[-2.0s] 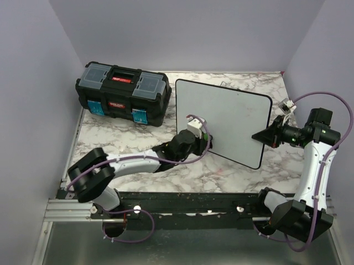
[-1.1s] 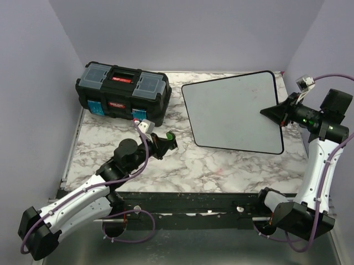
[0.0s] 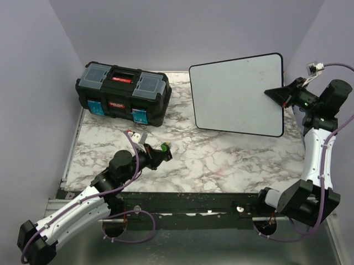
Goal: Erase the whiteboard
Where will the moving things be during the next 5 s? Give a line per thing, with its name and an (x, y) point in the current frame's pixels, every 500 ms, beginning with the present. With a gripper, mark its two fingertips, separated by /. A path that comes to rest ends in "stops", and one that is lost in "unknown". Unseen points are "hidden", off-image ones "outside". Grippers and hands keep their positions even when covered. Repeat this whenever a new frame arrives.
black-framed whiteboard: (238, 96) (238, 89) (238, 84) (242, 75) (243, 78) (244, 81) (246, 84) (246, 84) (243, 83) (240, 81) (240, 80)
robot's right gripper: (266, 90)/(266, 90) (266, 86)/(267, 86) (268, 81)/(268, 81) (271, 76)/(271, 75) (268, 81)/(269, 81) (271, 87)/(272, 87) (272, 92)/(272, 92) (272, 95)/(274, 95) (270, 99)/(272, 98) (267, 95)/(268, 94) (269, 90)/(270, 89)

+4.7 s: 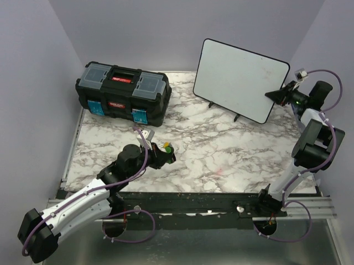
green bone-shaped eraser: (170, 154) (171, 154) (171, 154) (171, 154) (171, 153) (172, 153) (173, 156) (174, 161) (176, 164) (180, 165) (183, 167)
robot's left gripper: (171, 155)/(171, 155) (171, 155)/(171, 155) (171, 155)/(171, 155) (171, 154)/(171, 155) (171, 154)/(172, 154) (172, 154)/(172, 154) (173, 153)/(174, 154) (163, 163)/(172, 166) (165, 157)/(178, 161) (168, 161)/(180, 167) (175, 161)/(186, 168)
robot's right gripper: (267, 93)/(268, 92) (268, 92)/(269, 91) (265, 101)/(267, 100) (265, 105)/(270, 103) (264, 110)/(273, 108) (267, 117)/(280, 114) (261, 132)/(275, 126) (256, 136)/(268, 129) (255, 137)/(266, 130) (236, 144)/(241, 134) (213, 153)/(213, 145)

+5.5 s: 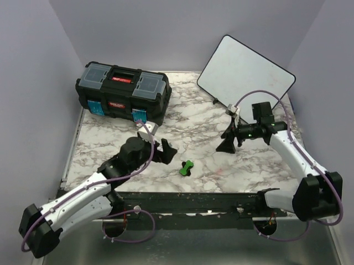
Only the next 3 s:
robot's left gripper: (162, 145)/(177, 151) (122, 123)/(142, 124) (114, 129)/(135, 130) stops
robot's right gripper: (217, 148)/(221, 137) (243, 122)/(259, 115) (246, 115)/(264, 110) (251, 112)/(269, 112) stops

